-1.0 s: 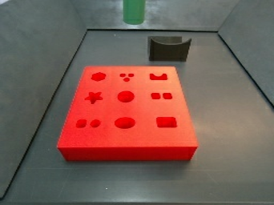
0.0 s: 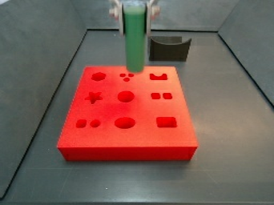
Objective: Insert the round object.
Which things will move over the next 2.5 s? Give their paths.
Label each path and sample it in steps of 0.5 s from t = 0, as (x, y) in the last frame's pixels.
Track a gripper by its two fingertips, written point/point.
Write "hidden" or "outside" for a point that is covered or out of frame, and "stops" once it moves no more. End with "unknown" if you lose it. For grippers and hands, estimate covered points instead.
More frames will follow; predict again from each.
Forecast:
green cylinder peg: (135, 39) (130, 64) (124, 71) (125, 75) (124, 82) (124, 89)
robot gripper: (122, 35)/(148, 35) (118, 61)/(142, 60) (111, 67)/(134, 67) (113, 71)/(135, 71) (113, 78)/(134, 78) (113, 85)/(134, 85)

